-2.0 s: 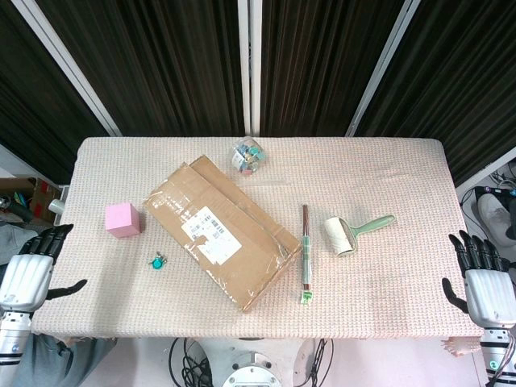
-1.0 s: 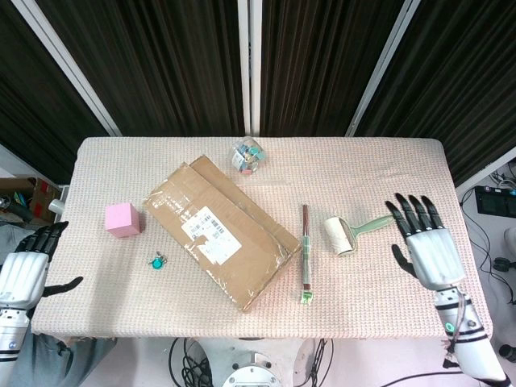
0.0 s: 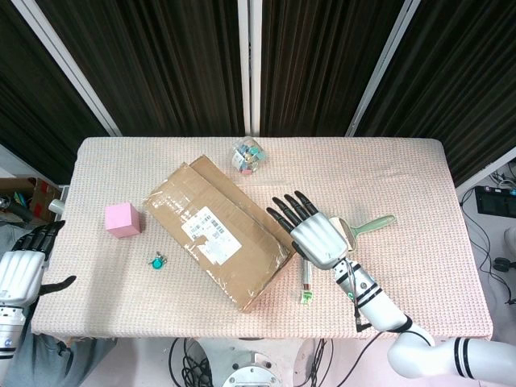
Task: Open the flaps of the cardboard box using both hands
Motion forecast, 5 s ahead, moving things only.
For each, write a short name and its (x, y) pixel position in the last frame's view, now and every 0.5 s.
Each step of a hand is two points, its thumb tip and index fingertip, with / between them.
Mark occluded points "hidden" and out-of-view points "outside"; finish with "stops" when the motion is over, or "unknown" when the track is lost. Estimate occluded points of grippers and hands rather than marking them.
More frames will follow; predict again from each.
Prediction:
brown cardboard box: (221, 233) (221, 233) (218, 233) (213, 235) (209, 238) (209, 239) (209, 239) (210, 239) (214, 236) (217, 234) (218, 233)
left robot hand: (76, 277)/(65, 221) (73, 277)/(61, 222) (70, 276)/(57, 222) (66, 276)/(50, 221) (60, 275)/(44, 220) (70, 271)/(59, 215) (139, 263)/(146, 208) (172, 262)/(183, 209) (191, 259)/(201, 207) (195, 255)/(206, 202) (198, 251)/(211, 199)
right robot hand: (293, 243)/(267, 209) (274, 250)/(245, 218) (254, 260)/(218, 227) (220, 283)/(176, 251) (201, 289)/(162, 263) (244, 265)/(218, 235) (376, 224)/(390, 179) (461, 228)/(503, 182) (470, 229)/(513, 192) stops

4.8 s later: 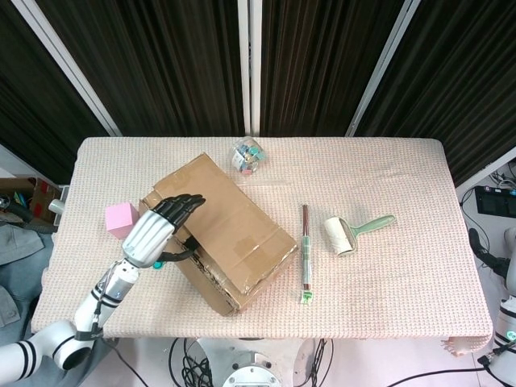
brown cardboard box: (217, 233) (219, 233) (222, 231) (224, 230) (225, 227) (229, 222) (231, 220) (231, 221) (230, 220) (227, 218) (224, 217)
left robot hand: (194, 251)/(206, 199) (204, 251)/(220, 200) (215, 252)/(236, 200) (214, 235)/(235, 178) (235, 196)/(252, 143) (261, 172)/(278, 119) (272, 167)/(290, 113) (261, 192)/(281, 140) (229, 221)/(243, 168) (205, 224)/(221, 161) (188, 190)/(202, 133)
right robot hand: (472, 229)/(514, 193) (474, 230)/(514, 196) (479, 231)/(514, 200) (482, 231)/(514, 206) (487, 230)/(514, 208) (488, 230)/(514, 210) (488, 231)/(514, 210) (475, 229)/(514, 198) (475, 231)/(514, 197) (472, 231)/(513, 191) (468, 231)/(510, 185)

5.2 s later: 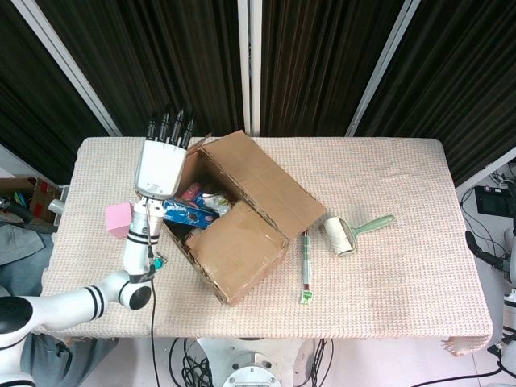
left robot hand: (182, 168)/(193, 119) (156, 142)/(163, 84) (134, 173)/(124, 118) (97, 249)/(72, 199) (85, 282)/(65, 233) (81, 289)/(61, 239) (80, 290)/(62, 241) (82, 289)/(64, 241) (85, 287)/(69, 240) (89, 284)/(73, 236) (87, 281)/(72, 234)
right robot hand: (468, 231)/(508, 183) (472, 232)/(513, 187) (439, 235)/(467, 182) (372, 239)/(369, 185) (277, 231)/(253, 197) (221, 221)/(212, 212) (220, 224)/(210, 214) (222, 219)/(212, 209) (234, 212)/(224, 206) (249, 223)/(238, 226) (269, 235)/(259, 242)

